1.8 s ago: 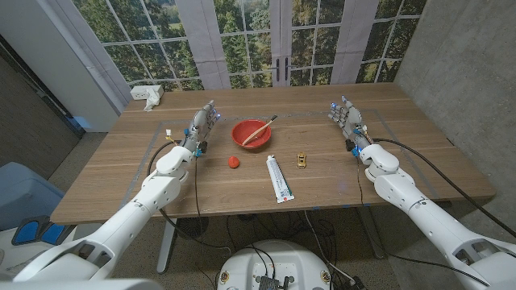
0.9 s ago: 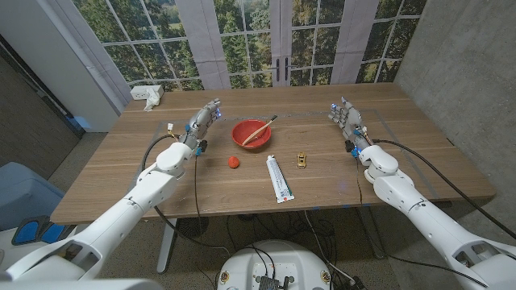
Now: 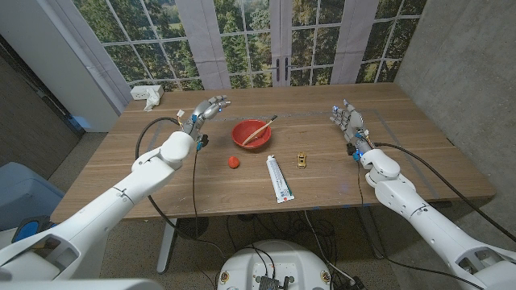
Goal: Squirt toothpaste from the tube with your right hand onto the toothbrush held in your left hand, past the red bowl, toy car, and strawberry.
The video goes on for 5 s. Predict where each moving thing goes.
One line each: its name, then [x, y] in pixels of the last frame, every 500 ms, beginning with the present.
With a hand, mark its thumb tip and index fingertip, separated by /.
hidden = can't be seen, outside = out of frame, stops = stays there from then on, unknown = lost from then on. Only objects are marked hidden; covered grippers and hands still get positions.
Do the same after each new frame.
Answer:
left robot hand: [230, 102]/[226, 97] [235, 101]/[232, 94] [240, 103]/[237, 96] [244, 105]/[241, 98] [244, 108]/[242, 101] [246, 110]/[244, 105] [247, 114]/[245, 108] [249, 119]/[247, 112] [252, 123]/[250, 115] [255, 126]/[254, 118] [258, 130]/[258, 121]
right robot hand: [345, 100]/[334, 107] [346, 101]/[335, 107] [347, 102]/[336, 108] [350, 103]/[338, 110] [353, 104]/[340, 110] [356, 105]/[343, 111] [358, 105]/[345, 111] [360, 106]/[348, 111] [363, 106]/[350, 112] [366, 107]/[352, 112] [368, 108]/[355, 112]

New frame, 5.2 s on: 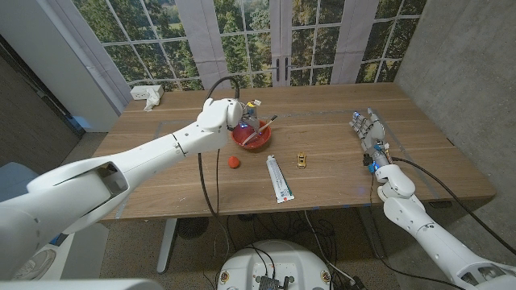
wooden toothbrush: [260, 130] [260, 130] [260, 130] [260, 131] [261, 131] [261, 129] [263, 124] [263, 119] [261, 116] [257, 113] [254, 112]
left robot hand: [259, 132]/[259, 122] [259, 134]/[261, 125] [259, 135]/[262, 127] [259, 135]/[263, 127] [260, 134]/[263, 128] [261, 132]/[264, 125] [262, 127]/[264, 122] [264, 123]/[265, 118] [262, 119]/[262, 114] [259, 117]/[258, 112] [256, 115]/[254, 110]
right robot hand: [369, 109]/[356, 113] [372, 109]/[357, 113] [374, 110]/[359, 114] [376, 110]/[362, 114] [377, 109]/[364, 113] [377, 108]/[363, 112] [376, 107]/[363, 111] [374, 105]/[362, 110] [367, 105]/[358, 108] [357, 103]/[351, 107] [346, 103]/[343, 106]

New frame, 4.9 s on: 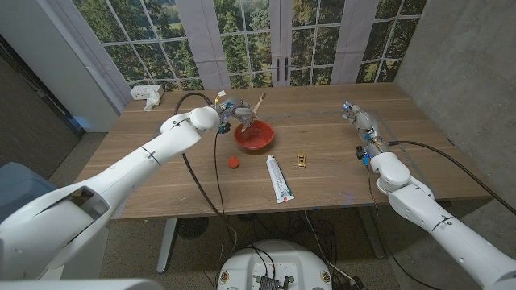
wooden toothbrush: [254, 112] [252, 111] [250, 110] [248, 111] [247, 110] [245, 110] [244, 111] stops
left robot hand: [256, 115]/[255, 110] [254, 114]/[252, 110] [252, 114]/[250, 110] [250, 114]/[248, 110] [248, 114]/[246, 109] [247, 114]/[244, 109] [246, 114]/[244, 109] [245, 115]/[243, 109] stops
right robot hand: [347, 102]/[344, 106] [339, 106]/[339, 106] [332, 107]/[335, 107] [325, 110]/[330, 109] [318, 114]/[324, 113] [313, 119]/[319, 115] [310, 123]/[317, 119] [304, 129]/[312, 124] [298, 135]/[307, 128] [292, 139]/[303, 132] [287, 144]/[299, 134]

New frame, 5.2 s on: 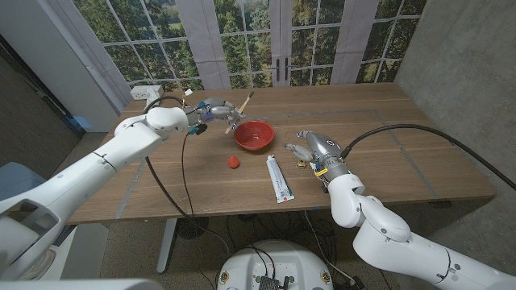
left robot hand: [241, 116]/[239, 111] [239, 117]/[237, 112] [238, 117]/[236, 112] [237, 117]/[235, 113] [236, 118]/[234, 113] [235, 118]/[232, 113] [233, 118]/[231, 113] stops
right robot hand: [285, 146]/[298, 135] [280, 149]/[293, 138] [277, 152]/[292, 141] [274, 156]/[291, 144] [270, 159]/[290, 148] [268, 165]/[287, 153] [267, 169]/[284, 156] [264, 171]/[281, 159] [263, 172]/[279, 158] [262, 173]/[277, 157] [261, 173]/[275, 156]

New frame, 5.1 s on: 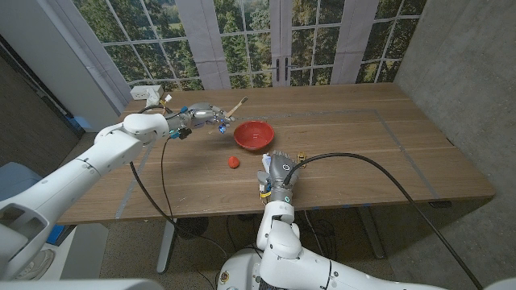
white toothpaste tube: [275, 178] [275, 178] [275, 177] [275, 176] [277, 173] [280, 170] [284, 166] [289, 161] [294, 154] [299, 146] [301, 139]
right robot hand: [260, 173]/[275, 155] [262, 174]/[276, 159] [263, 175]/[277, 162] [266, 173]/[278, 164] [267, 171]/[279, 161] [271, 169]/[282, 159] [275, 166]/[286, 155] [280, 162]/[290, 151] [284, 156]/[295, 143] [289, 149]/[299, 135] [292, 143]/[301, 128]

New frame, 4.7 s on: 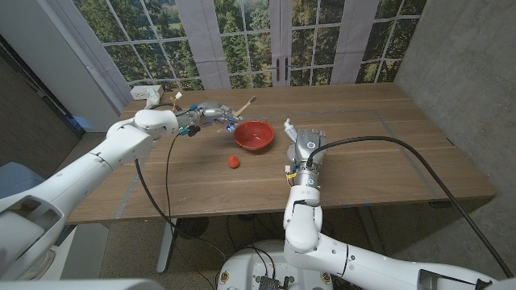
wooden toothbrush: [238, 114] [239, 115] [239, 117] [240, 118] [241, 120] [242, 121] [243, 123] [244, 124] stops
white toothpaste tube: [301, 143] [302, 137] [303, 131] [303, 129] [302, 126] [299, 124] [297, 122] stops
left robot hand: [238, 120]/[236, 114] [239, 121]/[237, 115] [240, 122]/[239, 116] [241, 123]/[239, 118] [242, 125]/[240, 119] [243, 126]/[242, 120] [244, 127]/[243, 121] [245, 128]/[244, 123] stops
right robot hand: [291, 146]/[301, 132] [293, 141]/[302, 126] [295, 136]/[303, 119] [295, 134]/[302, 117] [293, 131]/[300, 114] [291, 130]/[297, 113] [289, 128]/[294, 111] [288, 127]/[292, 110] stops

